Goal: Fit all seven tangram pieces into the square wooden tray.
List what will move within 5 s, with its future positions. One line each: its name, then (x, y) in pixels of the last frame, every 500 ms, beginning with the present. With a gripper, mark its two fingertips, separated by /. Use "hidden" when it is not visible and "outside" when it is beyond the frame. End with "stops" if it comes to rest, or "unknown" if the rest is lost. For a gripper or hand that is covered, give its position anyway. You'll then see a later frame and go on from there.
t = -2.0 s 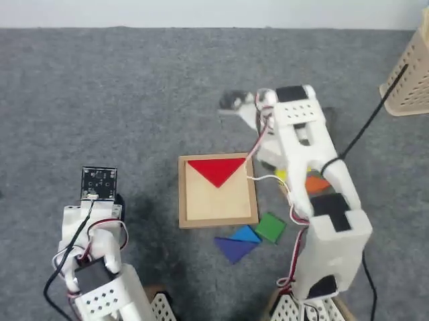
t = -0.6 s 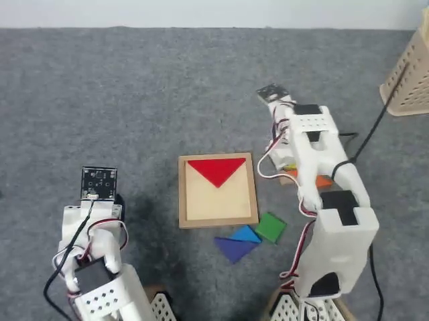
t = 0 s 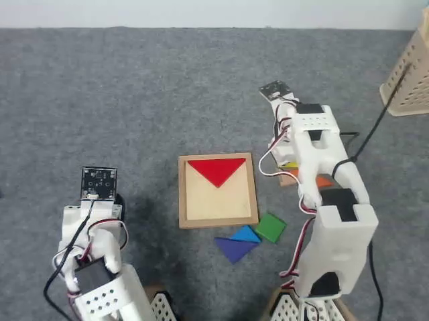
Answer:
large yellow triangle: (297, 155) (290, 162) (288, 162) (285, 161) (286, 163) (286, 164) (287, 164) (285, 163) (282, 162) (278, 160) hidden
orange parallelogram: (308, 179) (307, 190) (305, 191) (306, 191) (306, 191) (307, 191) (307, 191) (308, 192) (308, 193) (308, 193) hidden
small tan triangle: (289, 180) (282, 195) (282, 195) (282, 195) (282, 195) (282, 195) (282, 195) (282, 195) hidden hidden hidden
right gripper: (289, 160)/(306, 146) (280, 169)/(298, 155) (274, 163)/(296, 153) (272, 160)/(295, 152) (273, 162)/(294, 152) (273, 165)/(294, 153) (273, 167)/(293, 154) (273, 164)/(291, 151) (253, 172)/(266, 161) (238, 175)/(248, 166) (252, 156)/(271, 149)

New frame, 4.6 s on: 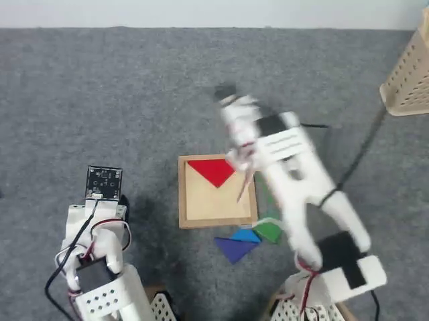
large yellow triangle: hidden hidden (273, 157) (275, 159) (278, 162) (279, 162) (281, 161) (264, 164) (224, 179) (214, 185) (232, 179)
right gripper: (251, 165)/(262, 157) (253, 154)/(273, 147) (256, 149)/(280, 142) (259, 155)/(283, 145) (263, 160)/(285, 148) (265, 162)/(287, 150) (268, 162)/(288, 152) (253, 164)/(271, 153) (213, 180)/(231, 169) (202, 186)/(221, 175) (221, 176)/(241, 171)

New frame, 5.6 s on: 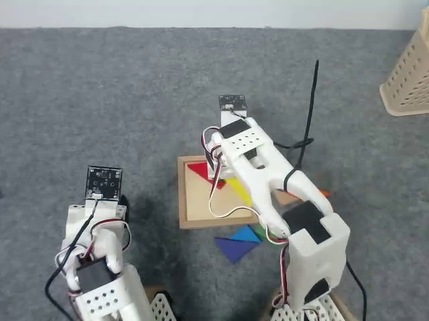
right gripper: (231, 174)/(251, 172) (228, 174)/(249, 171) (225, 173)/(248, 170) (222, 172)/(245, 168) (219, 167)/(241, 159) (238, 159)/(261, 151) (255, 173)/(276, 166) (272, 187)/(292, 181) (289, 201)/(308, 197) (292, 206)/(307, 203) (296, 211)/(307, 209)

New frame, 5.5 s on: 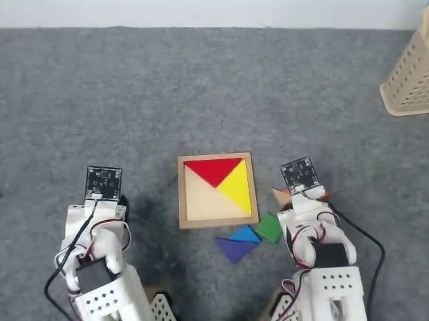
orange parallelogram: (308, 193) (308, 193) (308, 193) (308, 193) (308, 193) (308, 193) hidden hidden (306, 193) (305, 183) (310, 171)
left gripper: (103, 215)/(110, 215) (103, 215)/(110, 215) (103, 215)/(110, 215) (103, 215)/(110, 215) (103, 215)/(110, 215) (103, 215)/(110, 215) (98, 216)/(105, 216) (91, 219)/(98, 218) stops
right gripper: (299, 217)/(306, 215) (300, 219)/(307, 217) (300, 220)/(307, 218) (300, 220)/(307, 218) (300, 221)/(306, 219) (300, 222)/(307, 220) (301, 210)/(311, 203) (302, 195)/(315, 182) (304, 206)/(314, 179) (304, 196)/(310, 176) (305, 178)/(316, 162)

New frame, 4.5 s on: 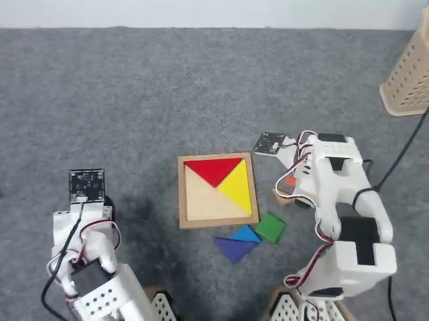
large yellow triangle: (238, 187) (238, 187) (238, 187) (238, 187) (238, 187) (238, 187) (238, 187) hidden hidden hidden (229, 187)
orange parallelogram: (305, 183) (310, 171) (288, 162) hidden (198, 179) (198, 182) (197, 186) (195, 186) (189, 186) (185, 185) (185, 185)
square wooden tray: (217, 191) (217, 191) (217, 191) (217, 191) (217, 191) (217, 191) (217, 191) (216, 191) (212, 191) stops
right gripper: (304, 196)/(310, 176) (305, 178)/(316, 162) (283, 167)/(295, 154) (215, 182)/(229, 171) (198, 182)/(212, 171) (192, 182)/(207, 171) (199, 186)/(214, 175) (207, 194)/(216, 186) (199, 194)/(206, 188) (211, 191)/(218, 185) (252, 185)/(259, 180)

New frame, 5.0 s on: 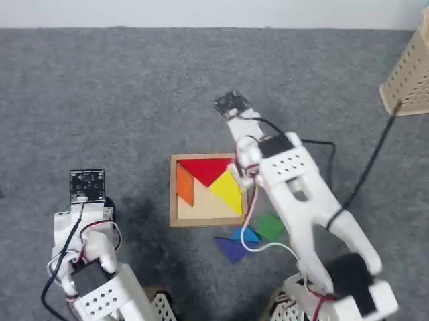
right gripper: (252, 185)/(259, 180) (269, 206)/(282, 195) (275, 206)/(290, 191) (276, 205)/(290, 189) (278, 197)/(289, 186) (256, 179)/(269, 170) (201, 199)/(214, 190) (197, 195)/(212, 189) (194, 192)/(210, 187) (218, 180)/(233, 172) (208, 204)/(218, 195)

